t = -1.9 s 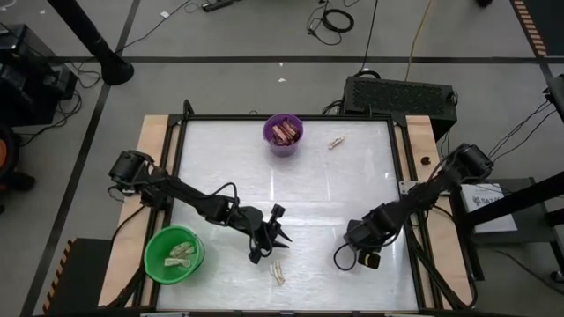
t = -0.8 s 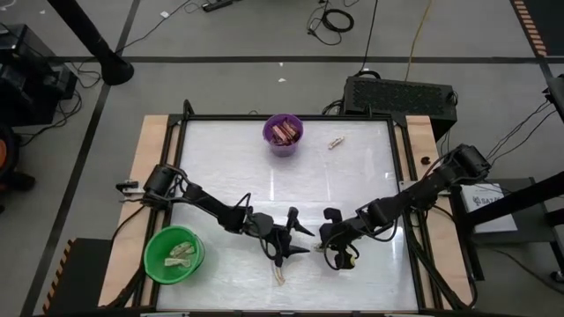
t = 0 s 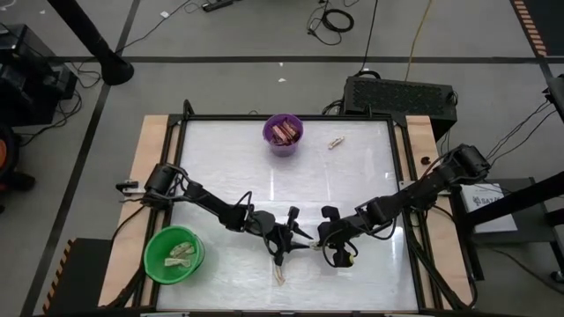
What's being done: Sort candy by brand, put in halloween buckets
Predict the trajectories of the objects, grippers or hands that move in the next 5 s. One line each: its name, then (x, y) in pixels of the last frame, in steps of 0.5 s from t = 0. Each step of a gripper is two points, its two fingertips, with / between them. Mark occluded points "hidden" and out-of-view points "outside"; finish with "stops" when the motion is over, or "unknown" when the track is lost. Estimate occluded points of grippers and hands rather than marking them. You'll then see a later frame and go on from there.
cream candy packet: (316, 246) (316, 246) (309, 244) (248, 250) (205, 254) (183, 256) (182, 252) hidden (182, 251) stops
robot's left gripper: (313, 239)/(310, 247) (312, 242)/(312, 242) (306, 240)/(306, 240) (247, 244)/(247, 244) (191, 246)/(191, 246) (178, 246)/(179, 247) (181, 239)/(182, 243) (241, 238)/(240, 243) (281, 261)/(279, 265) (284, 251)/(278, 262) (277, 250)/(270, 262)
robot's right gripper: (318, 245)/(318, 245) (318, 245)/(318, 245) (321, 247)/(319, 237) (318, 242)/(317, 229) (313, 242)/(311, 230) stops

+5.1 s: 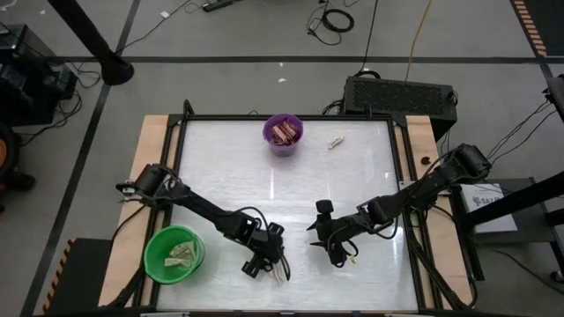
cream candy packet: (278, 272) (278, 272) (276, 270) (256, 261) (205, 257) (185, 257) (184, 254) stops
robot's left gripper: (278, 253)/(271, 264) (279, 258)/(272, 269) (275, 263)/(275, 263) (255, 252)/(255, 252) (192, 240)/(192, 241) (168, 243)/(168, 244) (175, 233)/(178, 238) (226, 199)/(228, 205) (261, 189)/(261, 195) stops
robot's right gripper: (311, 243)/(308, 230) (311, 243)/(308, 230) (311, 243)/(308, 230) (311, 243)/(308, 230) (311, 243)/(308, 230) (311, 243)/(308, 230) (311, 228)/(309, 215) (338, 160)/(345, 151) (342, 135)/(351, 133) (335, 135)/(343, 135) (335, 137)/(341, 138)

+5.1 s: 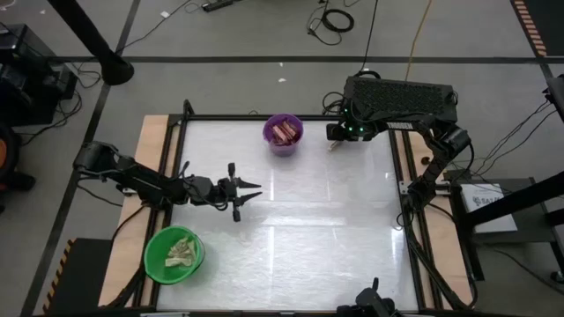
cream candy packet: (336, 144) (330, 135) (290, 175) (249, 216) (210, 248) (192, 251) stops
robot's left gripper: (262, 187)/(262, 193) (261, 187)/(262, 193) (250, 180)/(251, 186) (231, 167)/(234, 172) (229, 166)/(232, 171) (229, 167)/(232, 172) (229, 166)/(232, 171) (228, 167)/(231, 172) (231, 151)/(235, 156) (231, 141)/(234, 146) (211, 156)/(211, 163)
robot's right gripper: (335, 138)/(340, 138) (330, 131)/(331, 131) (295, 154)/(295, 154) (251, 201)/(251, 201) (205, 240)/(205, 240) (188, 241)/(188, 241) (188, 236)/(188, 234) (188, 245)/(187, 237) (213, 231)/(210, 222) (259, 200)/(258, 191) (282, 188)/(280, 179)

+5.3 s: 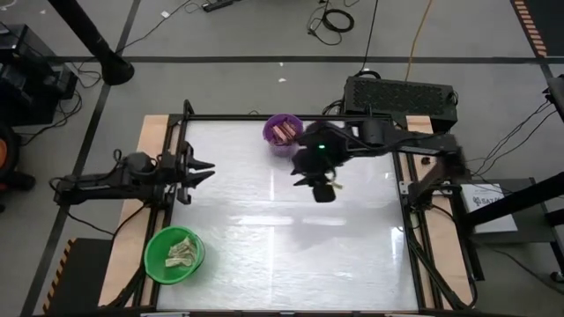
robot's left gripper: (215, 165)/(215, 172) (219, 169)/(219, 175) (221, 173)/(221, 179) stops
robot's right gripper: (293, 184)/(291, 175) (323, 176)/(322, 168) (342, 185)/(341, 177) (345, 190)/(344, 183) (344, 187)/(344, 180) stops

